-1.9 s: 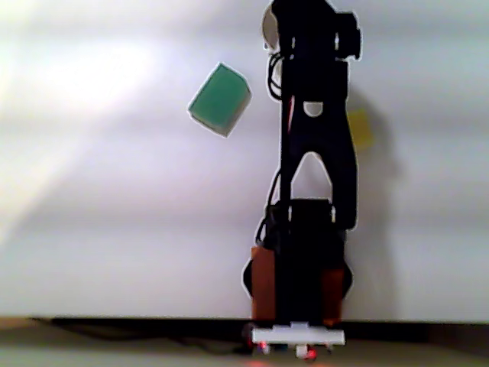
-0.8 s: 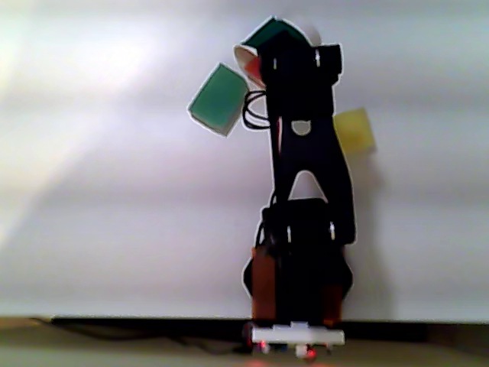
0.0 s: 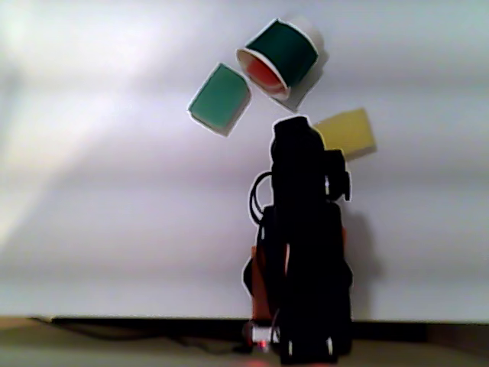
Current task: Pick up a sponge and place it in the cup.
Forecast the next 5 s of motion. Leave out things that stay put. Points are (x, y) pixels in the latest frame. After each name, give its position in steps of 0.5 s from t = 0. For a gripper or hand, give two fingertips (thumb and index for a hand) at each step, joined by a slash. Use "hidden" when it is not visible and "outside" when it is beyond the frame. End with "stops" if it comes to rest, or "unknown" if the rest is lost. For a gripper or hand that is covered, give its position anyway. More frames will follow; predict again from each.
green paper cup: (278, 58) (275, 56) (276, 56) (276, 57) (276, 57) (276, 57) (300, 31) stops
red sponge: (268, 69) (266, 67) (266, 68) (267, 68) (267, 68) (267, 68) (300, 32) (300, 32) (298, 25) (221, 134) (254, 80)
green sponge: (219, 99) (219, 99) (219, 99) (219, 99) (219, 99) (219, 99) (219, 99) (219, 99) (219, 99) (225, 76) (220, 44)
human hand: outside outside outside outside outside (258, 31)/(309, 63) (249, 15)/(267, 0) (267, 48)/(310, 52) (237, 43)/(290, 27) (162, 102)/(211, 104) (162, 95)/(209, 87)

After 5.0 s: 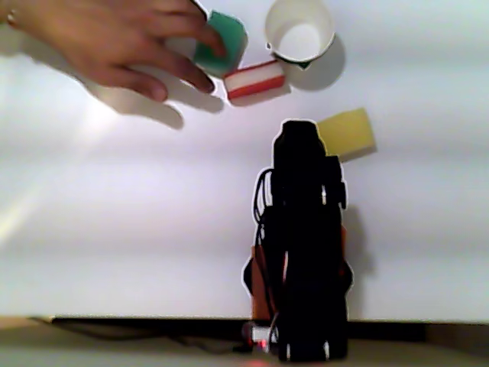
red sponge: (254, 80) (243, 106) (231, 131) (223, 138) stops
green sponge: (220, 44) (228, 45) (235, 46) stops
black robot gripper: (292, 135)/(306, 135) (292, 135)/(306, 135) (292, 135)/(306, 135) (292, 135)/(306, 135) (292, 135)/(306, 135) (292, 135)/(306, 135) (291, 135)/(305, 135) (289, 135)/(302, 135) (269, 145)/(283, 141) (242, 145)/(255, 139) (220, 141)/(235, 132)
human hand: (162, 95)/(209, 87) (162, 110)/(217, 91) (163, 126)/(224, 96) (62, 144)/(98, 117) outside outside outside outside outside outside outside

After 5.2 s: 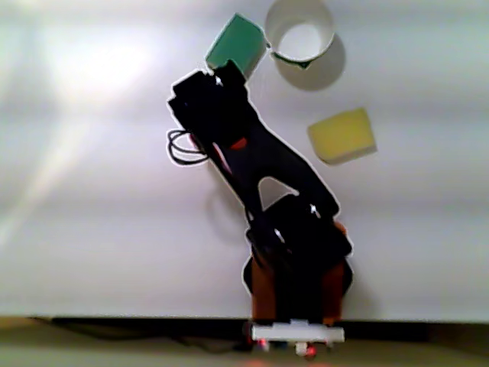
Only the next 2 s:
black robot gripper: (215, 138)/(231, 128) (216, 118)/(237, 108) (216, 119)/(245, 107) (209, 135)/(241, 119) (210, 138)/(241, 121)

